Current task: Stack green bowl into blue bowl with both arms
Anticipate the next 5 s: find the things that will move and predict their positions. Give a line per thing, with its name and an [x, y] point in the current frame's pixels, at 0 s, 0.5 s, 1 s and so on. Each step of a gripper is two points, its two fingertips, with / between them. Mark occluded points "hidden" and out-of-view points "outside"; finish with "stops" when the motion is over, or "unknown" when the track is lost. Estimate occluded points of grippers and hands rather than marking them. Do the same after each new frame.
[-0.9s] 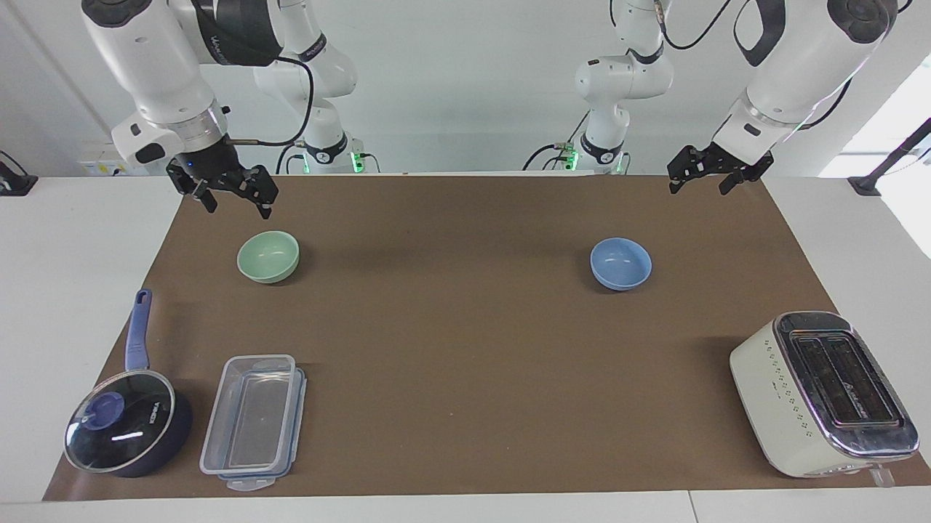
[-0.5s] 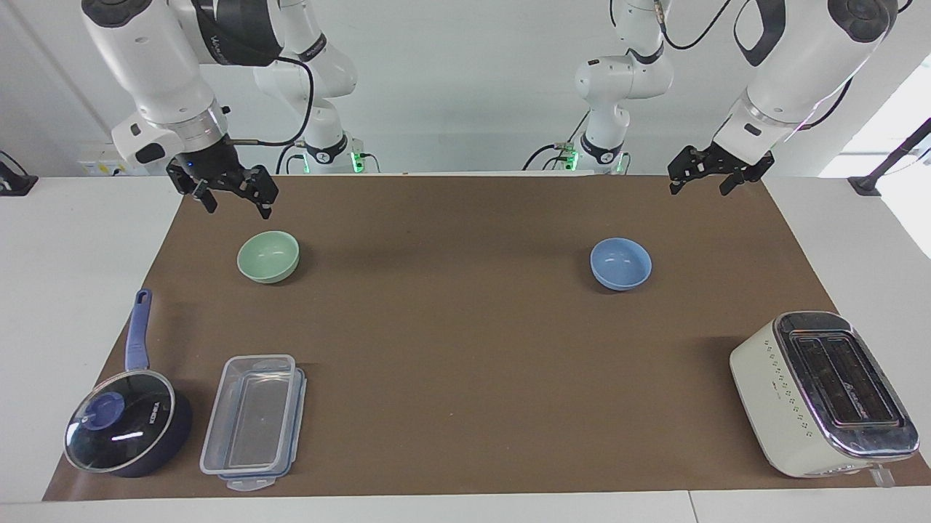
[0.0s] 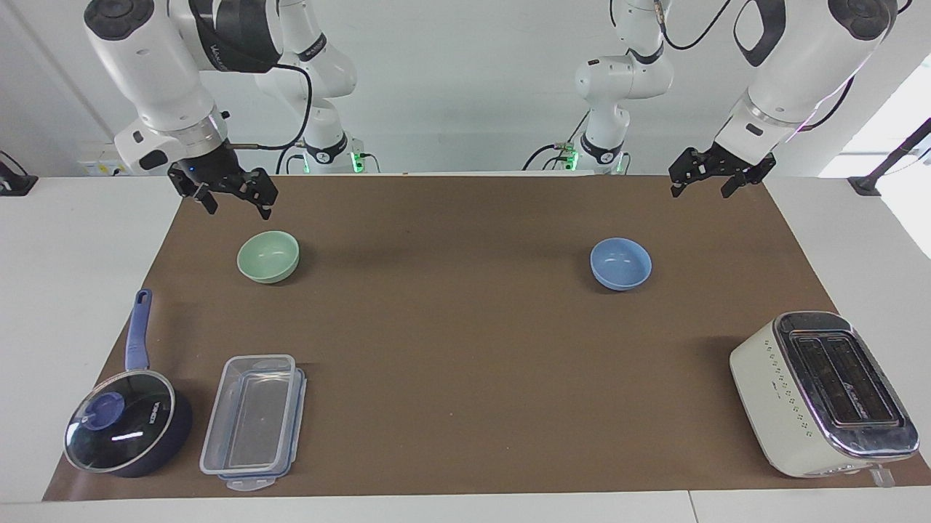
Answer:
green bowl: [268, 257] [268, 257] [268, 257] [268, 257] [269, 258] [269, 257] [257, 249] [261, 231] [297, 227] [395, 228] [470, 245]
blue bowl: [621, 264] [621, 264] [621, 264] [621, 264] [617, 265] [579, 266] [483, 262] [477, 267] stops
robot's left gripper: [678, 194]/[724, 194] [657, 246]/[699, 247] [639, 268]/[676, 269] [635, 265]/[663, 269] [646, 269]/[648, 269] [607, 270]/[608, 270] [508, 264]/[509, 264] [499, 269]/[515, 269] [603, 260]/[643, 256] [696, 221]/[739, 220] [695, 195]/[742, 195]
robot's right gripper: [215, 211]/[265, 216] [208, 229]/[253, 233] [221, 246]/[261, 250] [229, 253]/[266, 258] [238, 257]/[262, 260] [245, 260]/[248, 260] [227, 249]/[229, 250] [222, 227]/[225, 227] [260, 229]/[263, 229] [363, 228]/[366, 228] [437, 251]/[440, 251]

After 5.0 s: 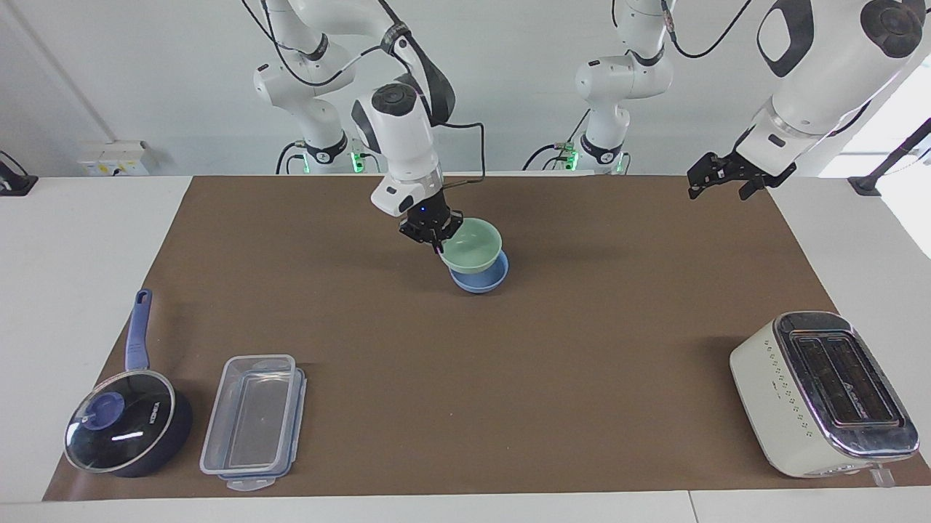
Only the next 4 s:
robot's left gripper: [695, 195]/[742, 195] [697, 203]/[746, 203] [700, 211]/[749, 211] stops
robot's right gripper: [437, 251]/[440, 251] [448, 261]/[450, 260] [449, 260]/[453, 259] [402, 251]/[437, 248] [297, 231]/[340, 232] [234, 226]/[280, 230] [215, 215]/[265, 219] stops

